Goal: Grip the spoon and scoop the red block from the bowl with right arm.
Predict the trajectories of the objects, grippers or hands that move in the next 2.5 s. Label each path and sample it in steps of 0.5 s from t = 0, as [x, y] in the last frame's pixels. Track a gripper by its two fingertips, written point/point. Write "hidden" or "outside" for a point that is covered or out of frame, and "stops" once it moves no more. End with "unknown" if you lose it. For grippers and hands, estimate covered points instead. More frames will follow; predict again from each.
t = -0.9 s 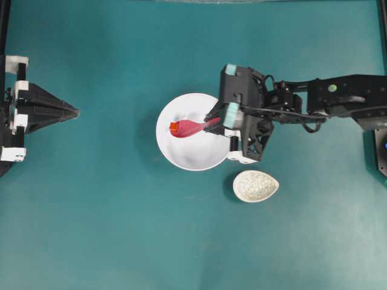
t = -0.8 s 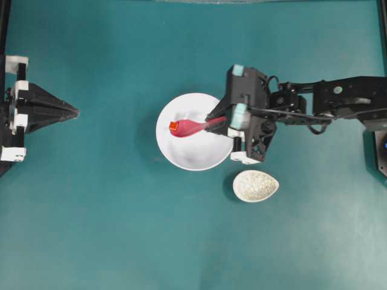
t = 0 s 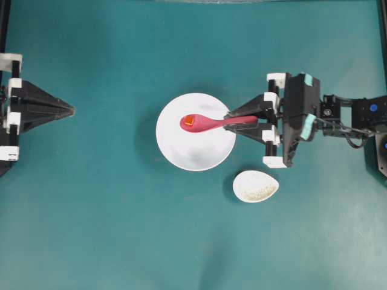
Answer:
red spoon: [214, 122] [215, 127] [214, 124] [214, 119] [214, 114] [214, 109]
small red block: [189, 120] [190, 125] [189, 122] [188, 117] [188, 111] [188, 106]
robot's right gripper: [231, 131]/[233, 108] [233, 137]/[234, 115] [232, 134]/[233, 112] [235, 126]/[237, 102] [237, 123]/[238, 96] [236, 121]/[237, 94]

